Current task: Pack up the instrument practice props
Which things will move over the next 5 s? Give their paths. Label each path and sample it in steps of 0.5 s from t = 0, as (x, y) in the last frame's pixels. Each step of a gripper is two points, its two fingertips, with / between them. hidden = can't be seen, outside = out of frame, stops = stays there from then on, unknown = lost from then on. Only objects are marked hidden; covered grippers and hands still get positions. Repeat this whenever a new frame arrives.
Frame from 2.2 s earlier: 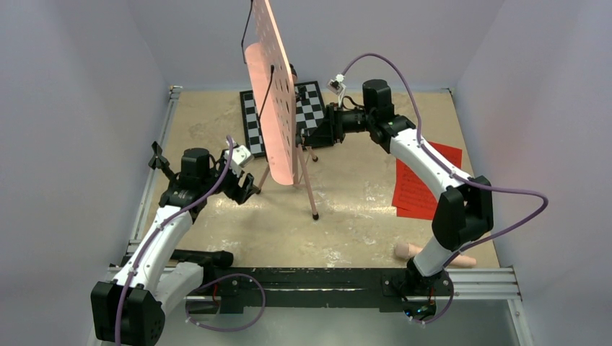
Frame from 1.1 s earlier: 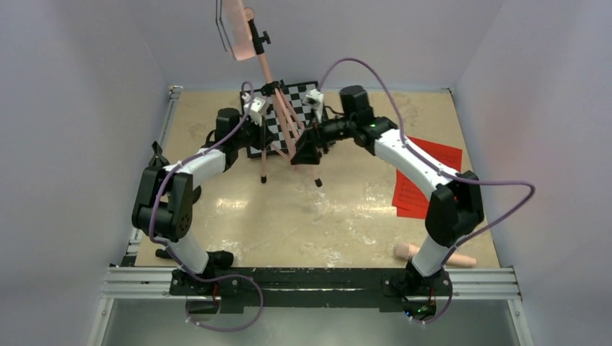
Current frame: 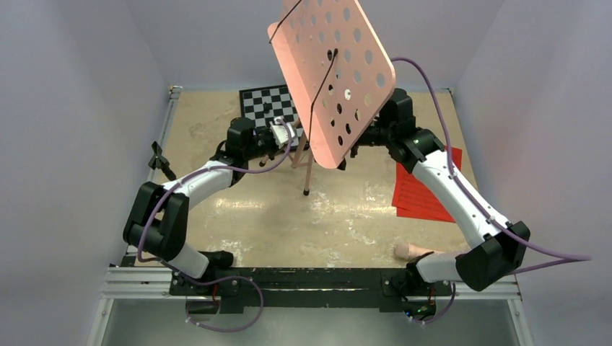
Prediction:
pink music stand: (328, 86) (318, 86) (304, 86) (300, 86) (298, 86) stops
robot's left gripper: (291, 137)/(293, 141) (287, 153)/(288, 156) (283, 156)/(284, 160) stops
robot's right gripper: (315, 159)/(322, 133) (321, 153)/(329, 128) (312, 136)/(320, 115) (306, 122)/(311, 100) (302, 128)/(303, 107) (300, 131)/(300, 115) (303, 133)/(303, 121) (302, 127)/(302, 120) (303, 128)/(303, 127) (307, 164)/(306, 161) (317, 145)/(316, 122)

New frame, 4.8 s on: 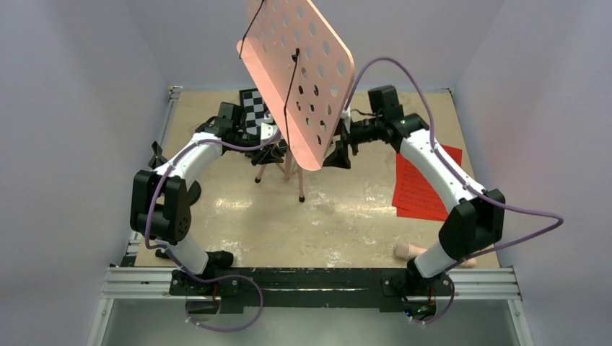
pink music stand: (295, 89) (295, 89) (294, 89) (295, 90) (295, 89) (295, 89) (295, 88) (293, 85) (295, 83) (300, 80) (306, 82)
robot's right gripper: (321, 164)/(320, 138) (306, 131)/(308, 123) (303, 124)/(303, 121) (306, 129)/(307, 122) (307, 130)/(308, 119) (304, 136)/(304, 127) (306, 149)/(308, 132) (341, 156)/(350, 132) (351, 131)/(367, 97) (322, 96)/(344, 68) (362, 133)/(387, 105)

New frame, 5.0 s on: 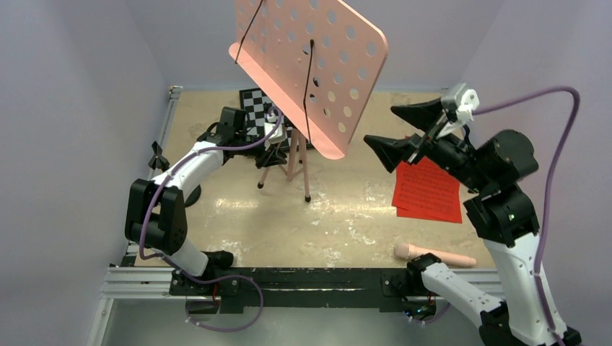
pink music stand: (306, 82) (306, 84) (308, 85) (313, 85) (333, 84) (362, 94) (368, 114) (364, 130) (367, 133) (369, 138) (375, 144)
robot's left gripper: (286, 160)/(286, 163) (285, 160)/(286, 164) (285, 162)/(286, 165) (285, 165)/(285, 168) (281, 176)/(281, 179) (282, 181)/(284, 184) (300, 187)/(302, 188) (315, 193)/(317, 194) (322, 195)/(324, 196) (331, 189)/(334, 190) (339, 188)/(342, 188)
robot's right gripper: (363, 134)/(388, 106) (324, 125)/(338, 112) (301, 109)/(307, 96) (288, 112)/(290, 108) (303, 107)/(305, 104) (323, 115)/(326, 114) (339, 130)/(342, 132) (346, 144)/(348, 147) (348, 148)/(352, 152) (355, 150)/(367, 165) (367, 168)/(379, 185)

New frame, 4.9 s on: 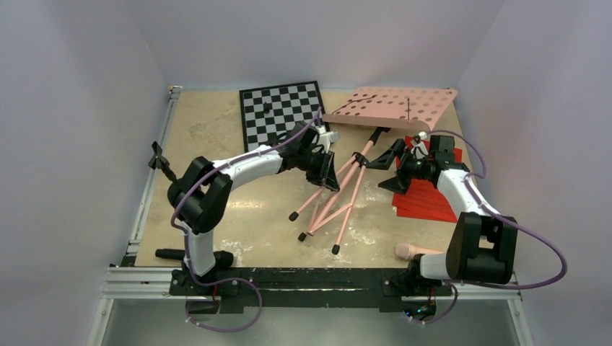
robot's left gripper: (337, 189)/(340, 189) (347, 189)/(349, 189) (354, 186)/(357, 185) (356, 181)/(366, 181) (339, 193)/(344, 196) (343, 203)/(346, 205) (338, 196)/(341, 199) (334, 133)/(340, 139) (335, 135)/(341, 138) (347, 141)/(347, 141) (337, 150)/(337, 150)
robot's right gripper: (367, 166)/(378, 184) (368, 171)/(382, 186) (366, 177)/(382, 190) (357, 175)/(375, 187) (346, 182)/(366, 193) (348, 188)/(360, 194) (347, 189)/(359, 194) (352, 179)/(363, 184) stops

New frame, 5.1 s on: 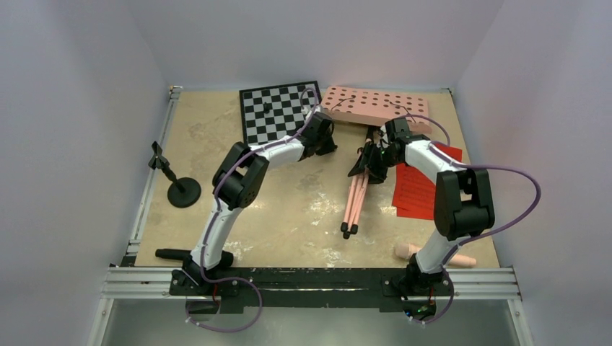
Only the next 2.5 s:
pink music stand: (371, 134) (371, 134) (371, 134) (365, 134) (353, 137) (352, 140)
black and white chessboard: (284, 118) (284, 118) (281, 117) (258, 115) stops
robot's left gripper: (335, 148)/(335, 148) (344, 144)/(344, 144) (330, 139)/(330, 139) (297, 143)/(297, 143) (299, 157)/(299, 157) (298, 166)/(298, 166)
robot's right gripper: (350, 175)/(360, 182) (349, 176)/(359, 182) (349, 175)/(359, 182) (349, 177)/(359, 183) (341, 184)/(350, 189) (333, 194)/(349, 202)

